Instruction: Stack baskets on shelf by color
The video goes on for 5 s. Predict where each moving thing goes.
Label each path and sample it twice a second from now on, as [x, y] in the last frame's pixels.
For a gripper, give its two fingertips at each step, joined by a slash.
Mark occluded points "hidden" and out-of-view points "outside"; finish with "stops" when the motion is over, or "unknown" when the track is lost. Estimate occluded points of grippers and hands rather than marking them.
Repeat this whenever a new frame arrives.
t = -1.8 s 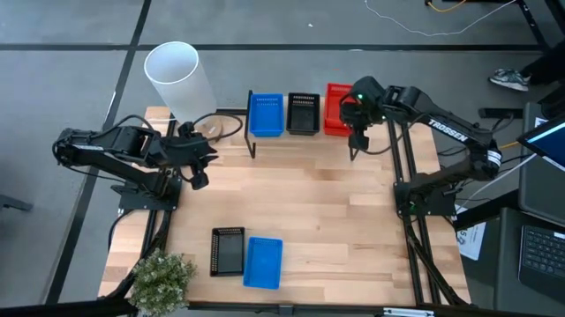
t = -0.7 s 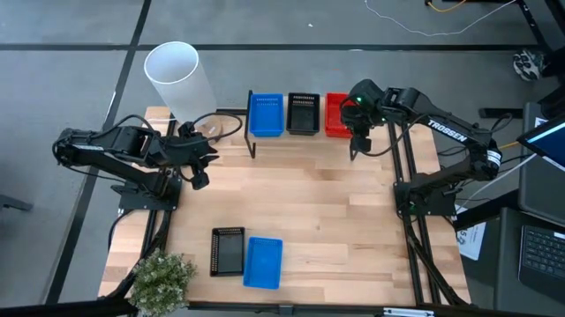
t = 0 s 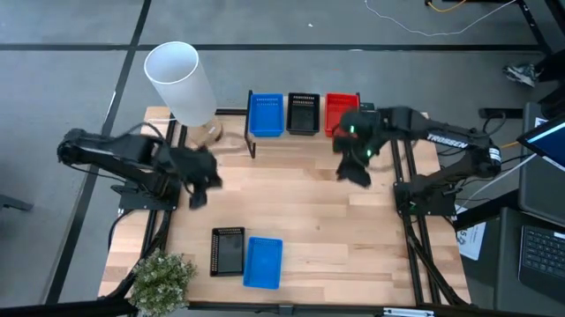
black plastic basket: [228, 252] [228, 252] [250, 220] [260, 208] [260, 208] [261, 207] [272, 213] [286, 220] [297, 220] [309, 219] [312, 219]
robot's left gripper: [224, 182]/[224, 185] [225, 241]/[225, 244] [259, 213]/[259, 215] [278, 208]/[277, 211] [260, 216]/[260, 218] [276, 197]/[276, 198] [266, 223]/[266, 223] [290, 209]/[290, 209] [264, 221]/[264, 221] [289, 212]/[289, 212] [251, 191]/[251, 191]
robot's right gripper: [337, 178]/[337, 173] [350, 222]/[351, 216] [350, 232]/[351, 225] [351, 240]/[352, 233] [350, 239]/[351, 232] [353, 246]/[355, 240] [354, 249]/[355, 242] [349, 250]/[351, 243] [345, 246]/[347, 239] [337, 245]/[339, 238] [314, 245]/[314, 237]

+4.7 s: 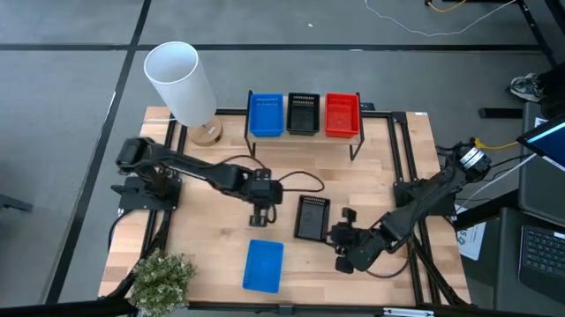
black plastic basket: [313, 218] [312, 219] [312, 219] [308, 183] [302, 124] [302, 104] [303, 108] [306, 106] [305, 110] stops
robot's left gripper: [273, 203]/[273, 203] [242, 182]/[242, 182] [229, 178]/[229, 178] [226, 186]/[226, 186] stops
robot's right gripper: [326, 243]/[327, 235] [313, 246]/[314, 239] [314, 242]/[314, 241] [308, 228]/[308, 227] [302, 152]/[302, 152] [306, 127]/[306, 127] [307, 127]/[307, 127] [307, 128]/[307, 127] [306, 130]/[307, 125] [298, 126]/[299, 121] [299, 124]/[301, 120]

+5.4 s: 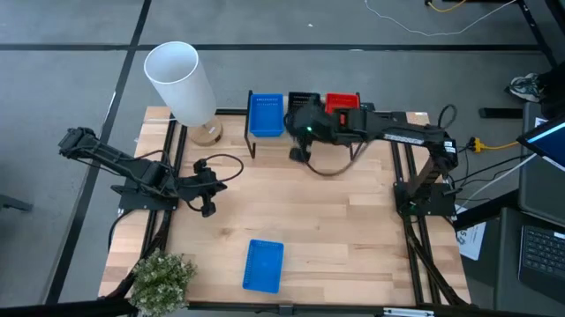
blue plastic basket: [263, 266] [263, 266] [263, 266] [264, 266] [264, 266] [263, 256] [281, 190] [275, 113] [267, 109] [266, 112] [268, 115]
robot's left gripper: [228, 187]/[228, 187] [256, 232]/[256, 232] [261, 260]/[261, 261] [253, 276]/[253, 280] [255, 288]/[254, 293] [256, 280]/[256, 284] [270, 217]/[270, 217] [271, 130]/[271, 130] [261, 122]/[261, 122] [261, 122]/[261, 122] [261, 130]/[261, 130]
robot's right gripper: [292, 128]/[293, 123] [329, 206]/[329, 201] [354, 228]/[355, 223] [357, 244]/[358, 240] [352, 250]/[354, 245] [352, 249]/[354, 244] [355, 248]/[357, 243] [363, 255]/[365, 252] [339, 228]/[341, 224] [343, 201]/[346, 197] [341, 194]/[344, 190]

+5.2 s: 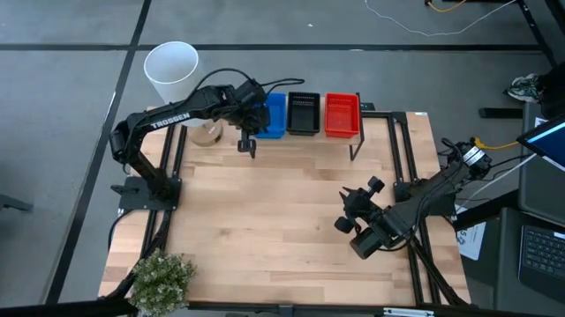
robot's left gripper: [262, 130]/[262, 130] [262, 128]/[262, 131] [267, 122]/[267, 126] [276, 120]/[276, 123] [256, 128]/[256, 131] [231, 152]/[231, 156] [233, 163]/[234, 166] [229, 167]/[229, 170] stops
robot's right gripper: [340, 192]/[343, 188] [340, 193]/[343, 190] [341, 195]/[344, 191] [341, 190]/[344, 186] [325, 155]/[327, 151] [295, 125]/[296, 120] [293, 120]/[294, 116] [296, 121]/[297, 117] [310, 129]/[310, 125] stops

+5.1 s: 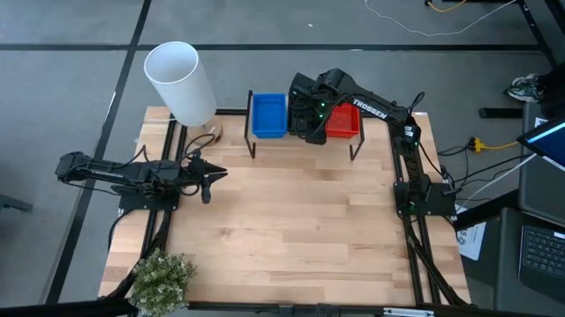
robot's left gripper: [228, 171]/[228, 174] [228, 171]/[228, 173] [229, 177]/[229, 179] [229, 184]/[229, 185] stops

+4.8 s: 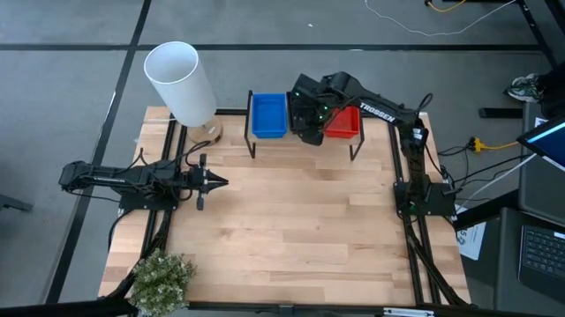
robot's right gripper: [310, 126]/[310, 126] [307, 125]/[307, 125] [297, 147]/[297, 147] [289, 143]/[289, 143] [289, 137]/[289, 137] [290, 146]/[290, 146] [297, 153]/[297, 153] [313, 178]/[313, 178] [347, 195]/[347, 195] [363, 200]/[363, 200] [360, 195]/[360, 195]

